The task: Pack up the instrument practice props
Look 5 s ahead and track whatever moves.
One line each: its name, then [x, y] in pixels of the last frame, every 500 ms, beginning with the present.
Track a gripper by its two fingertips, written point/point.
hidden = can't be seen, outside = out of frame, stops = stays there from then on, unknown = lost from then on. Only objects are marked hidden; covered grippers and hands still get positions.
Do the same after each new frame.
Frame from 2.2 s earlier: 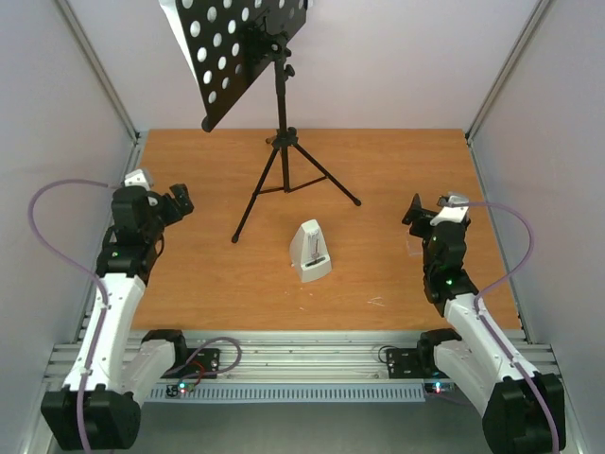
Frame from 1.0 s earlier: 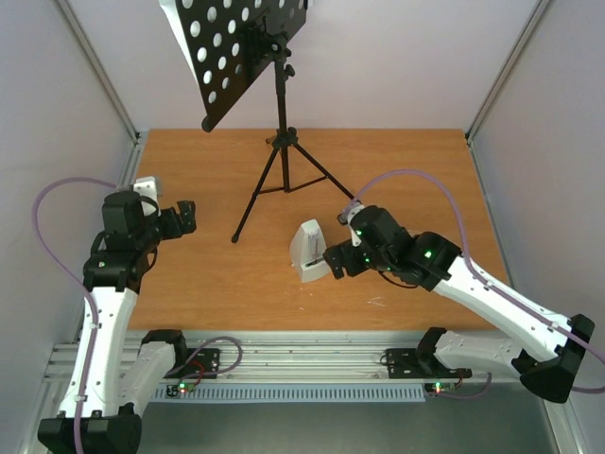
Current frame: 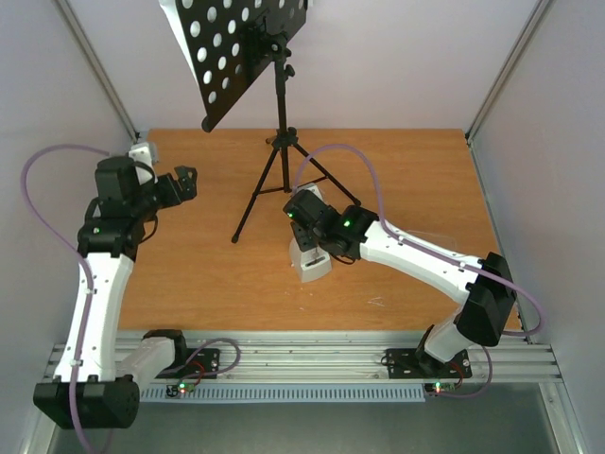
robot's left gripper: [160, 181]/[196, 171] [156, 184]/[192, 175] [151, 187]/[189, 179] [149, 191]/[188, 182] stops
robot's right gripper: [301, 231]/[316, 219] [313, 228]/[327, 219] [310, 228]/[342, 212] [371, 238]/[397, 232] [354, 251]/[369, 247] [341, 263]/[352, 259] [332, 271]/[341, 267] [330, 268]/[341, 263] [326, 270]/[344, 251] [313, 262]/[328, 231] [309, 252]/[321, 218]

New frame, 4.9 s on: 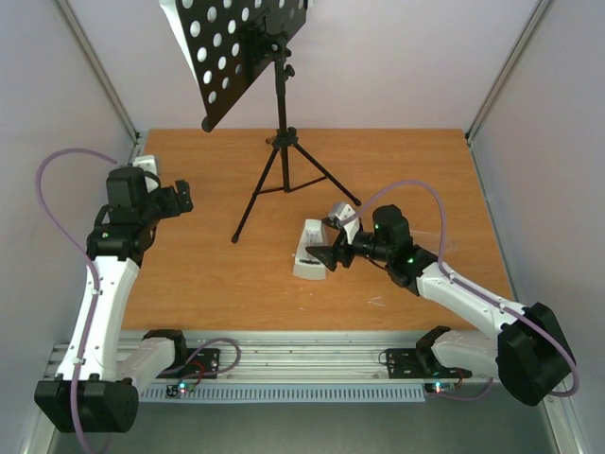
white metronome: [311, 251] [311, 251] [312, 251] [308, 258] [304, 264] stops
robot's right gripper: [309, 252]/[321, 219] [306, 247]/[314, 214] [306, 251]/[314, 219] [306, 262]/[314, 229] [301, 274]/[311, 240] [297, 265]/[310, 231] [296, 264]/[311, 230] [296, 262]/[312, 229] [298, 263]/[314, 231] [300, 262]/[314, 235] [301, 260]/[313, 237]

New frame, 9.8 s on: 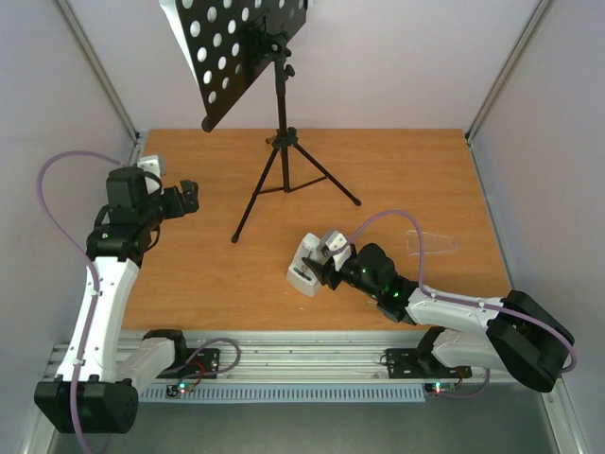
robot's left gripper: [160, 192]/[197, 185] [160, 192]/[197, 185] [161, 192]/[198, 185] [161, 192]/[198, 185] [162, 192]/[198, 185] [162, 192]/[198, 185] [174, 191]/[210, 187] [230, 212]/[260, 222] [281, 247]/[302, 269] [293, 243]/[309, 263] [296, 241]/[309, 257]
robot's right gripper: [304, 260]/[316, 240] [305, 259]/[316, 241] [305, 258]/[316, 239] [304, 258]/[316, 238] [303, 257]/[316, 236] [302, 261]/[318, 234] [312, 259]/[333, 225] [336, 253]/[364, 226] [352, 246]/[385, 226] stops

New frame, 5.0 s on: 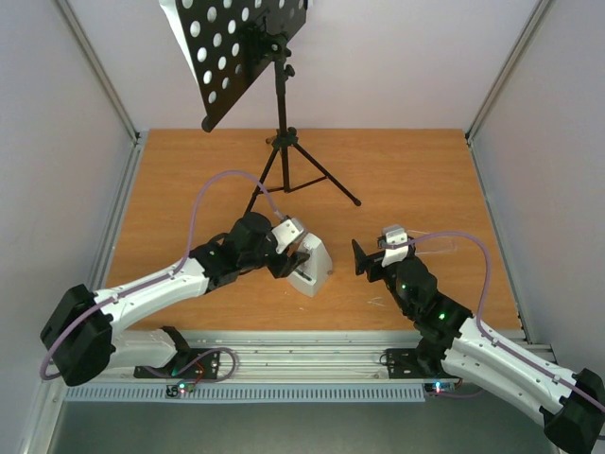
robot's left gripper: [297, 241]/[309, 257] [301, 244]/[309, 256] [291, 238]/[312, 263] [274, 264]/[297, 280] [286, 264]/[304, 276] [289, 264]/[306, 279] [294, 270]/[311, 288] [296, 274]/[314, 292] [276, 256]/[300, 276] [237, 241]/[269, 255] [229, 239]/[262, 252]
robot's right gripper: [355, 244]/[389, 226] [355, 245]/[389, 226] [355, 244]/[390, 226] [360, 262]/[388, 248] [350, 279]/[368, 270] [335, 271]/[349, 264] [327, 263]/[341, 256] [315, 263]/[328, 255] [337, 256]/[357, 245] [400, 243]/[431, 247] [421, 234]/[447, 247]

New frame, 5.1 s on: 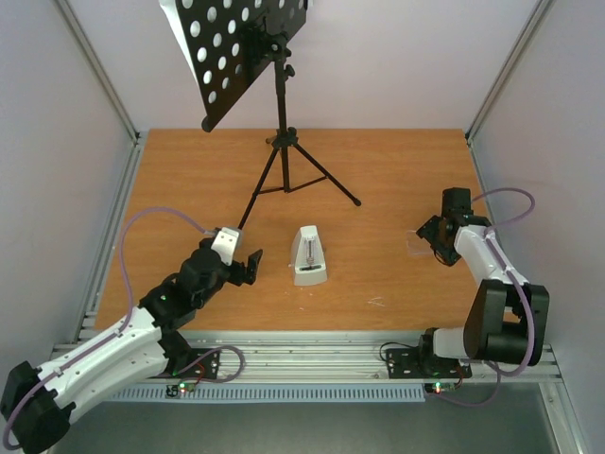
clear plastic metronome cover: [430, 243] [430, 243] [429, 243] [426, 242] [419, 242] [408, 241] [391, 252] [389, 253] stops
robot's left gripper: [228, 238]/[262, 252] [227, 239]/[261, 252] [226, 240]/[260, 253] [227, 240]/[260, 253] [227, 240]/[261, 254] [252, 237]/[281, 252] [325, 253]/[355, 277] [349, 253]/[375, 272] [357, 256]/[371, 266] [360, 261]/[370, 268] [364, 264]/[366, 265]
robot's right gripper: [424, 238]/[448, 251] [427, 244]/[446, 256] [428, 246]/[439, 253] [433, 248]/[435, 249] [446, 239]/[446, 239] [423, 242]/[423, 242] [404, 255]/[404, 255] stops

